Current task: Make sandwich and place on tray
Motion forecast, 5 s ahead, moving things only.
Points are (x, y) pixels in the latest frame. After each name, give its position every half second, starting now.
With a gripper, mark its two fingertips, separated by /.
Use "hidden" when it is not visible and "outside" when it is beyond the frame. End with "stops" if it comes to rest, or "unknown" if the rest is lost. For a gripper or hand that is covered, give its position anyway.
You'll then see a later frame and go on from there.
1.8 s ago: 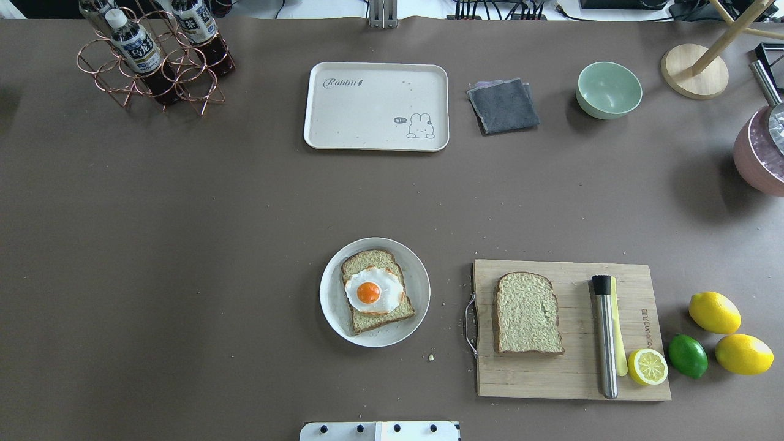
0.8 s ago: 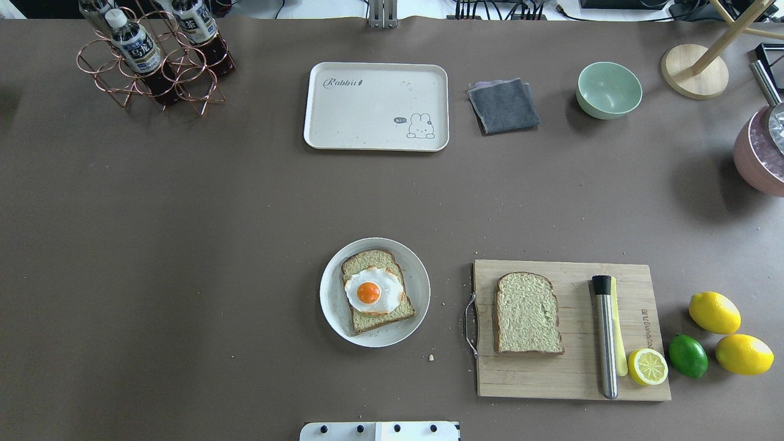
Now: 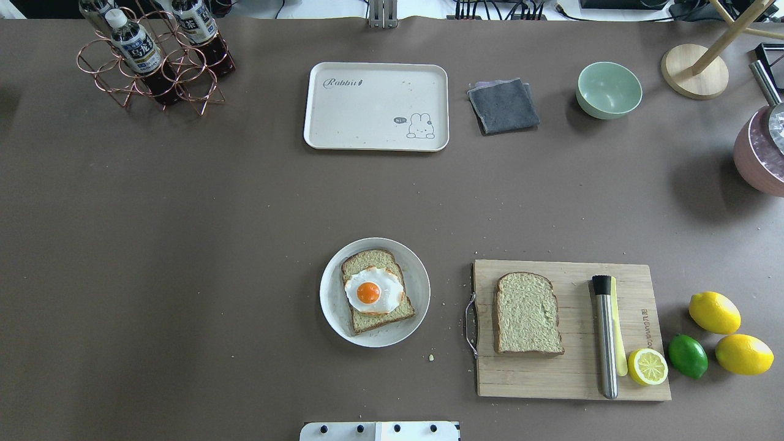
plain bread slice: (528, 315) (528, 315) (528, 315) (528, 315) (528, 315) (528, 315) (528, 315) (494, 304) (457, 297) (418, 294) (379, 291)
robot's right gripper: outside (750, 210)/outside (671, 233)/(714, 241) (575, 261)/(615, 273) (545, 292)/(582, 300) (539, 303)/(571, 308) (546, 307)/(552, 308) (529, 300)/(534, 300) (456, 278)/(459, 279) (391, 276)/(394, 276) (387, 280)/(390, 280)

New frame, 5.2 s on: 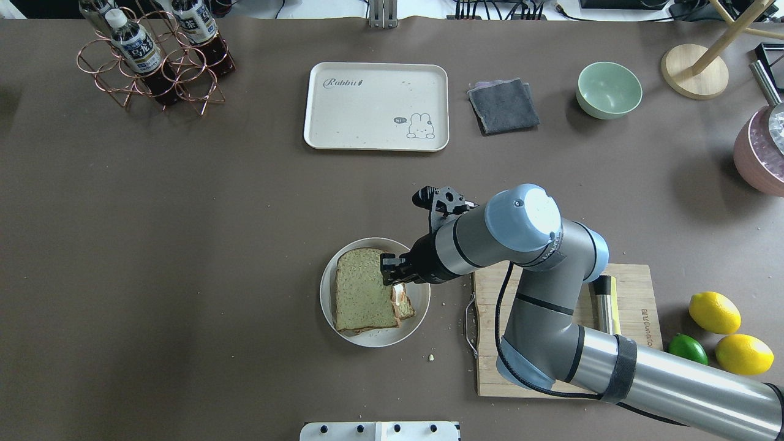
plain bread slice: (366, 290) (366, 290) (366, 289) (366, 289) (366, 289) (367, 289) (368, 282) (370, 250) (383, 171) (381, 103) (371, 91)
round white plate: (375, 292) (375, 292) (375, 292) (375, 292) (375, 292) (375, 292) (375, 284) (377, 254) (390, 174) (386, 107) (375, 94)
plain bread slice: (377, 292) (377, 292) (377, 292) (377, 292) (377, 292) (377, 292) (378, 284) (379, 254) (391, 175) (389, 109) (379, 97)
fried egg: (374, 290) (374, 290) (374, 290) (374, 290) (374, 290) (374, 290) (374, 283) (376, 252) (388, 173) (385, 106) (375, 93)
robot's left gripper: outside outside (91, 212)/(132, 205) (249, 279)/(287, 273) (310, 299)/(335, 296) (319, 298)/(334, 297) (326, 298)/(327, 297) (326, 270)/(328, 270) (346, 176)/(347, 176) (336, 108)/(337, 108) (329, 102)/(337, 99)
robot's right gripper: (388, 279)/(391, 279) (410, 259)/(443, 265) (504, 220)/(542, 231) (624, 207)/(660, 213) (697, 223)/(732, 225) (715, 232)/(750, 233) (716, 233)/(752, 234) (718, 234)/(753, 235) (722, 238)/(758, 239) stops

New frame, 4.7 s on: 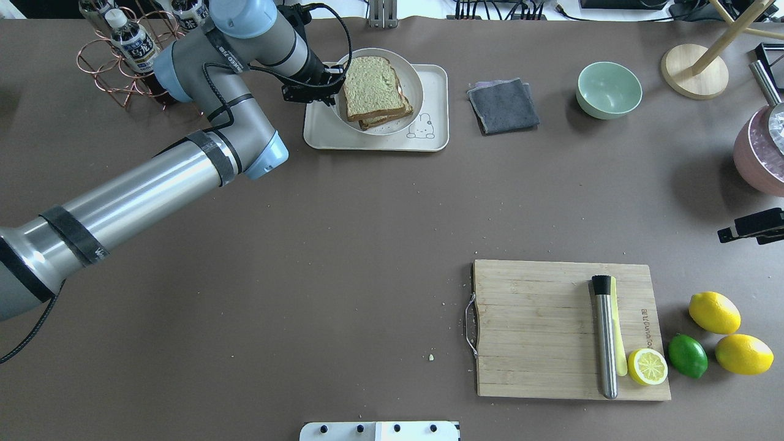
robot's left gripper: (331, 102)/(332, 102) (324, 100)/(349, 91) (275, 102)/(316, 86) (119, 98)/(167, 97) outside outside outside outside outside outside outside
robot's right gripper: (723, 238)/(759, 240) (722, 237)/(759, 238) (727, 231)/(763, 233) (781, 216)/outside outside outside outside outside outside outside outside

